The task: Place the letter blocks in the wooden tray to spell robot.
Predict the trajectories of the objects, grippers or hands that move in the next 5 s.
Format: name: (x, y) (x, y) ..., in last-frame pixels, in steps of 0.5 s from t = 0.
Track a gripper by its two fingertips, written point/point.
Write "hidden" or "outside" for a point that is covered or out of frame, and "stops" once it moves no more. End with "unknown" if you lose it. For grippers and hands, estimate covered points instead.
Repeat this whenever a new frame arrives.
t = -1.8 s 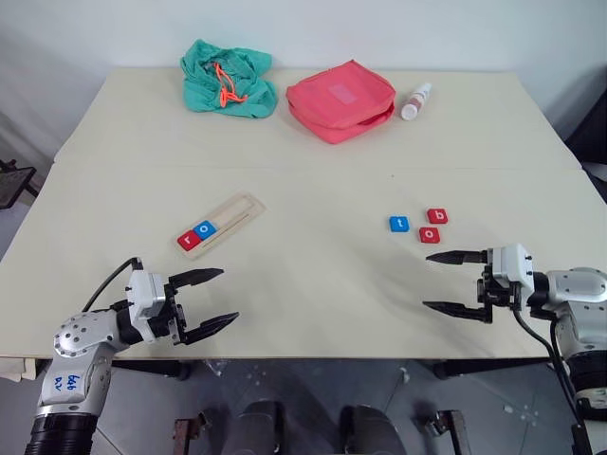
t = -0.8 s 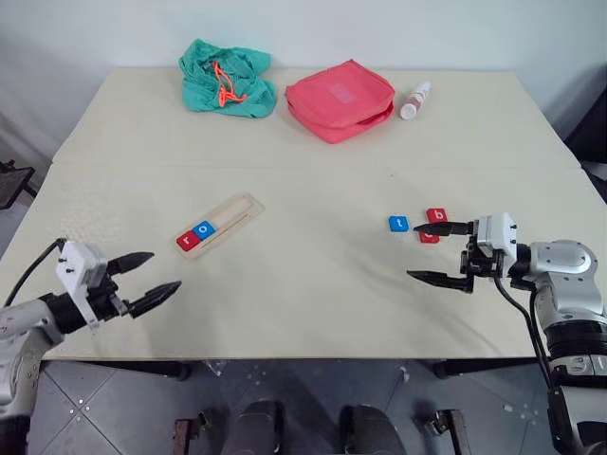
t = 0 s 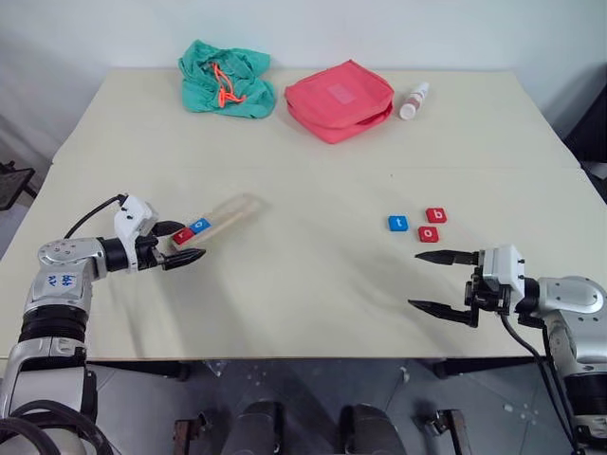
wooden tray: (215, 224) (218, 226) (255, 241) (320, 269) (353, 279) (358, 281) (358, 283) (358, 283) (357, 283) stops
red letter r block: (183, 236) (188, 240) (221, 250) (281, 270) (313, 275) (319, 277) (320, 279) (320, 280) (319, 280) (316, 279) (314, 279)
blue letter o block: (200, 226) (204, 229) (239, 243) (300, 267) (334, 274) (339, 277) (340, 279) (340, 279) (339, 279) (336, 278) (334, 278)
left gripper: (186, 226)/(207, 251) (187, 227)/(206, 254) (222, 238)/(234, 267) (285, 257)/(290, 290) (318, 262)/(322, 297) (308, 248)/(313, 288) (291, 229)/(296, 275) (270, 246)/(274, 293) (260, 261)/(264, 308) stops
right gripper: (414, 256)/(408, 301) (417, 253)/(408, 298) (420, 252)/(412, 297) (439, 256)/(431, 300) (450, 263)/(438, 307) (463, 263)/(441, 298) (478, 262)/(443, 286) (483, 262)/(443, 278) (483, 261)/(443, 275) (480, 246)/(440, 257) (463, 222)/(427, 230)

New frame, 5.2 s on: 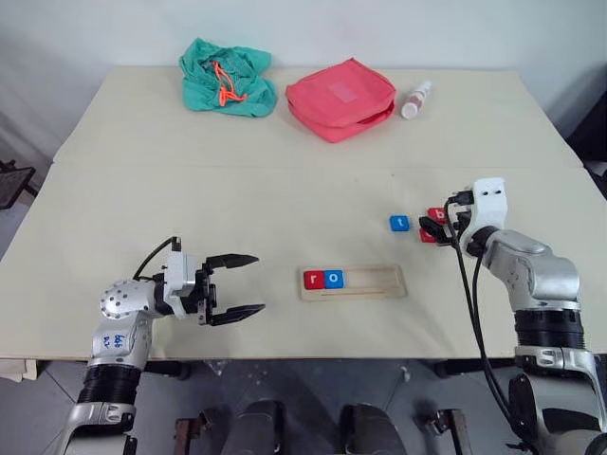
red letter b block: (437, 215) (436, 215) (438, 223) (439, 232) (439, 268) (434, 274) (432, 275) (432, 275) (433, 273) (397, 250) (363, 265)
left gripper: (259, 259)/(266, 305) (257, 258)/(267, 303) (259, 256)/(267, 302) (262, 254)/(267, 300) (266, 252)/(269, 299) (267, 258)/(271, 305) (265, 267)/(270, 316) (257, 279)/(265, 330) (256, 275)/(265, 326) (257, 269)/(264, 319) (255, 270)/(263, 319)
right gripper: (452, 212)/(419, 219) (444, 209)/(421, 212) (445, 217)/(424, 222) (448, 227)/(427, 233) (448, 258)/(425, 264) (451, 258)/(415, 260) (441, 253)/(422, 291) (424, 258)/(431, 300) (421, 263)/(424, 285) (386, 243)/(384, 261) (352, 256)/(349, 274)

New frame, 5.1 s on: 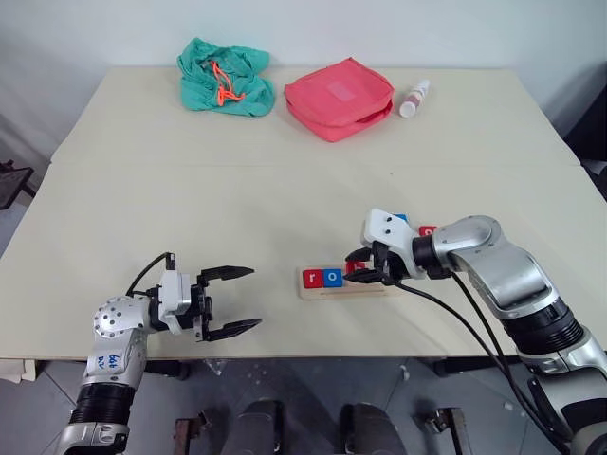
right gripper: (345, 259)/(342, 277) (341, 261)/(341, 276) (341, 261)/(341, 272) (341, 262)/(340, 267) (341, 266)/(341, 270) (354, 268)/(354, 271) (368, 272)/(368, 276) (360, 272)/(360, 276) (378, 264)/(375, 270) (444, 248)/(424, 262) (480, 261)/(443, 276)

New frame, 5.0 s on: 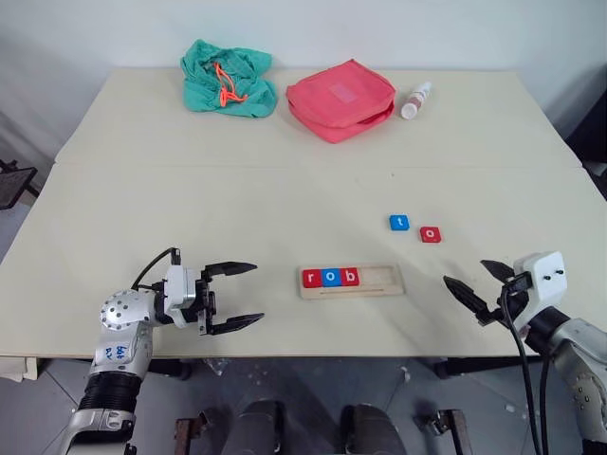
red letter o block: (430, 234) (430, 234) (430, 234) (430, 234) (430, 234) (431, 238) (433, 250) (433, 267) (433, 281) stops
left gripper: (258, 266)/(265, 314) (256, 264)/(263, 311) (256, 267)/(263, 315) (255, 270)/(263, 318) (253, 271)/(262, 319) (253, 267)/(262, 315) (255, 266)/(262, 314) (256, 266)/(261, 315) (257, 268)/(260, 318) (252, 275)/(254, 325) (233, 275)/(236, 326)
right gripper: (480, 261)/(443, 276) (482, 261)/(444, 274) (463, 242)/(427, 253) (444, 231)/(409, 237) (439, 230)/(408, 235) (442, 234)/(418, 239) (445, 245)/(420, 250) (449, 259)/(416, 265) (447, 267)/(412, 280) (428, 255)/(413, 292) (429, 259)/(426, 294)

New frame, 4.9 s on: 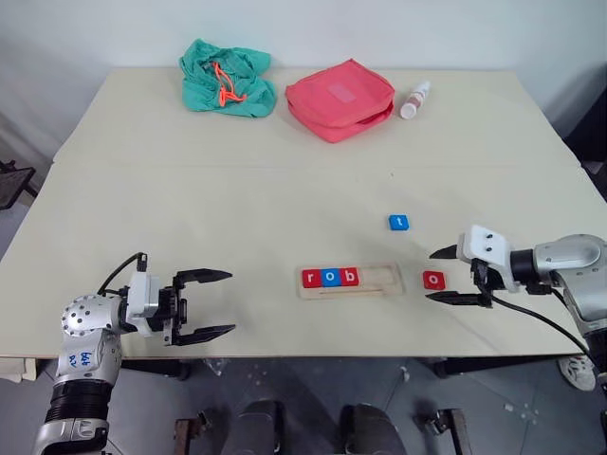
red letter o block: (433, 281) (432, 277) (398, 244) (390, 254) (371, 265) (370, 272) (370, 276) stops
left gripper: (233, 275)/(236, 326) (233, 274)/(236, 325) (239, 268)/(243, 319) (241, 264)/(246, 316) (243, 264)/(249, 315) (246, 264)/(251, 315) (246, 263)/(252, 313) (254, 259)/(261, 309) (257, 256)/(265, 305) stops
right gripper: (429, 257)/(425, 296) (431, 267)/(429, 287) (398, 233)/(396, 255) (388, 245)/(388, 264) (369, 254)/(370, 276) (368, 260)/(370, 283) (366, 255)/(369, 296) (403, 223)/(386, 254) (408, 209)/(379, 228) (406, 214)/(377, 226) (408, 214)/(386, 224)

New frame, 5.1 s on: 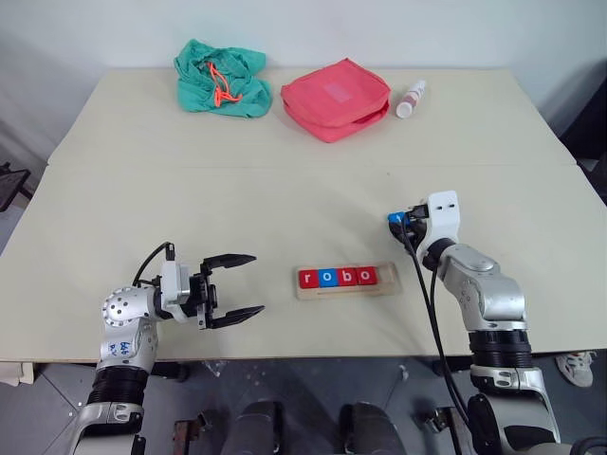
blue letter t block: (398, 220) (425, 231) (432, 264) (432, 270) (432, 270) (432, 270) (432, 270) (412, 266) (392, 263) (388, 272) (387, 276)
left gripper: (257, 258)/(265, 306) (255, 259)/(262, 307) (260, 252)/(264, 301) (261, 253)/(267, 302) (259, 258)/(266, 306) (256, 264)/(265, 313) (253, 269)/(266, 318) (254, 264)/(266, 312) stops
right gripper: (409, 214)/(389, 224) (436, 230)/(414, 237) (446, 262)/(421, 267) (453, 264)/(421, 275) (452, 261)/(422, 281) (436, 254)/(426, 285) (425, 248)/(431, 287) (409, 250)/(411, 281) (393, 252)/(392, 274) (387, 259)/(389, 285) (384, 257)/(389, 298)

